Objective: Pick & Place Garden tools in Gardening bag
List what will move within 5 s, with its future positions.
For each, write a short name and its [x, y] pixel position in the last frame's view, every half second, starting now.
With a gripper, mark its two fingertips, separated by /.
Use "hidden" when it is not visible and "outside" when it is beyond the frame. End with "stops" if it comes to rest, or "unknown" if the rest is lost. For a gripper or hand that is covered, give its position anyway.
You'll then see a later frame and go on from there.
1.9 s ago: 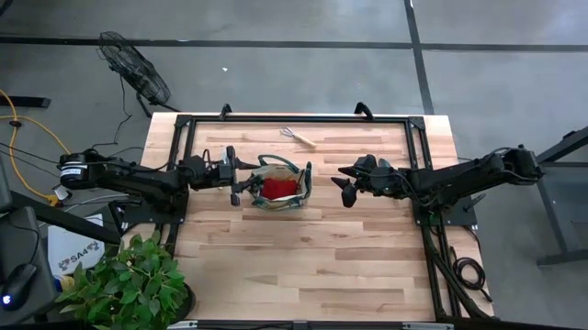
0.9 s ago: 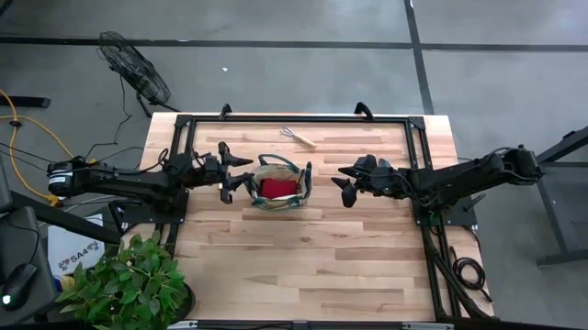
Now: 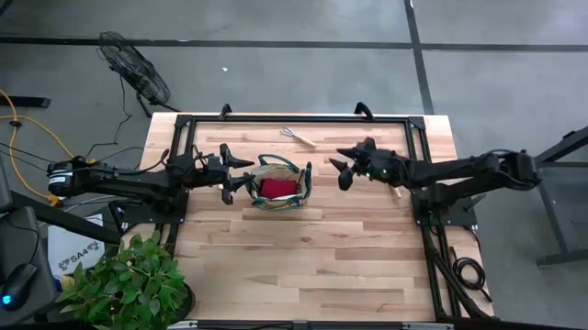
hand rake with wooden handle: [299, 138] [299, 138] [299, 138] [299, 138] [299, 138] [299, 137] [299, 137] [299, 137] [301, 138] [304, 148] [305, 154]
robot's left gripper: [255, 163]/[256, 175] [255, 158]/[258, 169] [260, 153]/[264, 164] stops
robot's right gripper: [329, 158]/[335, 150] [320, 127]/[326, 120] [310, 127]/[315, 119] [309, 132]/[314, 124] [308, 143]/[314, 135] [309, 144]/[315, 137] [311, 146]/[315, 140] [312, 144]/[314, 141] [316, 145]/[317, 143] [322, 159]/[322, 159] [321, 164]/[322, 162]

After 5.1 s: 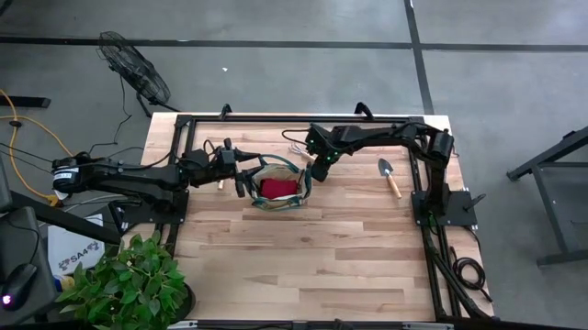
hand rake with wooden handle: [305, 155] [306, 155] [306, 155] [308, 155] [328, 146] [336, 131] [321, 145] [289, 154] [288, 168] [286, 182] [284, 186]
robot's left gripper: [261, 155]/[264, 166] [261, 156]/[264, 167] [260, 156]/[264, 167] [261, 156]/[264, 167] [262, 160]/[264, 170] [258, 156]/[260, 168] [261, 162]/[261, 175] [262, 171]/[260, 184] [262, 162]/[262, 174] [270, 162]/[270, 173] [287, 166]/[288, 177]
robot's right gripper: [319, 164]/[321, 161] [313, 166]/[318, 158] [318, 168]/[320, 164] [320, 167]/[321, 164] [337, 153]/[339, 151] [348, 136]/[350, 134] [322, 156]/[323, 153] [302, 166]/[303, 163] [308, 178]/[308, 174] [305, 179]/[304, 176] [300, 173]/[299, 171]

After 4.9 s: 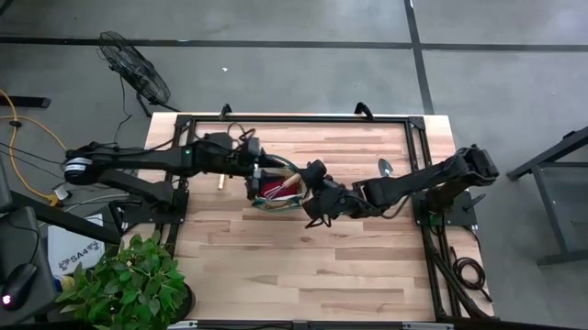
hand rake with wooden handle: [284, 186] [285, 187] [285, 187] [285, 186] [285, 186] [285, 184] [286, 184] [286, 182] [278, 176] [274, 183] [266, 190]
robot's left gripper: [284, 165]/[285, 176] [296, 170]/[297, 180] [298, 172]/[299, 182] [296, 179]/[296, 182] [296, 180]/[296, 187] [296, 187]/[296, 190] [297, 188]/[297, 191] [297, 182]/[297, 185] [291, 170]/[291, 173] [289, 182]/[288, 186] [279, 189]/[279, 193]
robot's right gripper: [301, 173]/[299, 171] [299, 175]/[298, 173] [299, 176]/[297, 174] [300, 176]/[299, 174] [296, 176]/[295, 174] [295, 183]/[294, 181] [295, 185]/[293, 182] [304, 180]/[303, 172] [316, 189]/[318, 177] [298, 196]/[300, 185] [291, 199]/[291, 187]

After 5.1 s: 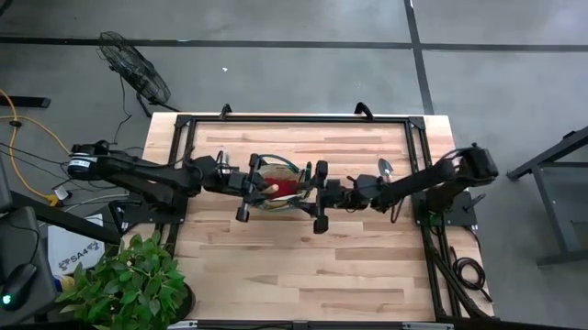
hand rake with wooden handle: [265, 192] [271, 195] [272, 195] [273, 194] [273, 194] [273, 193] [273, 192] [273, 192] [277, 192] [280, 203] [284, 230]
robot's left gripper: [281, 192]/[280, 196] [285, 194]/[284, 198] [285, 197]/[284, 201] [285, 198]/[284, 202] [285, 199]/[284, 203] [286, 197]/[283, 205] [286, 197]/[284, 205] [287, 194]/[283, 208] [277, 189]/[273, 204] [263, 187]/[260, 202] [260, 189]/[257, 203]
robot's right gripper: [288, 201]/[289, 188] [275, 202]/[275, 189] [271, 200]/[272, 187] [271, 196]/[271, 192] [271, 196]/[271, 192] [271, 196]/[270, 192] [270, 193]/[270, 188] [270, 192]/[270, 188] [274, 189]/[275, 185] [277, 202]/[277, 197] [281, 236]/[280, 231]

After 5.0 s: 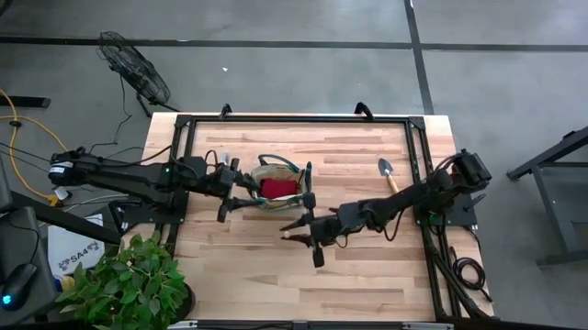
hand rake with wooden handle: [284, 230] [279, 228] [277, 215] [277, 214] [277, 213] [277, 212] [277, 212] [276, 212] [276, 206] [276, 200] [276, 199]
robot's left gripper: [260, 189]/[257, 203] [249, 186]/[246, 200] stops
robot's right gripper: [281, 236]/[280, 231] [276, 234]/[275, 230] [273, 222]/[272, 219] [273, 221]/[272, 217] [273, 220]/[272, 217] [273, 222]/[272, 218] [274, 223]/[273, 220] [272, 220]/[271, 217] [272, 209]/[271, 205] [272, 203]/[272, 200] [273, 200]/[273, 196]

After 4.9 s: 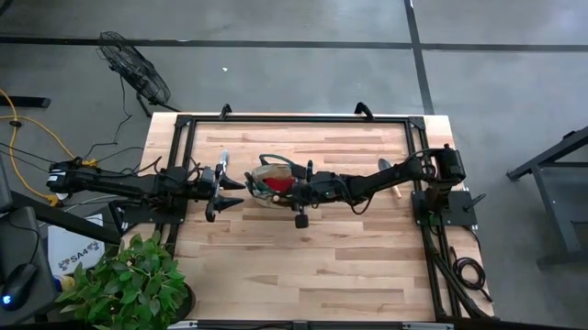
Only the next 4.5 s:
robot's right gripper: [273, 201]/[273, 197] [273, 200]/[273, 195] [272, 202]/[272, 192] [272, 198]/[273, 185] [272, 197]/[273, 183] [271, 203]/[271, 189] [270, 209]/[270, 195] [266, 209]/[267, 196] [267, 204]/[269, 191] [269, 198]/[271, 184]

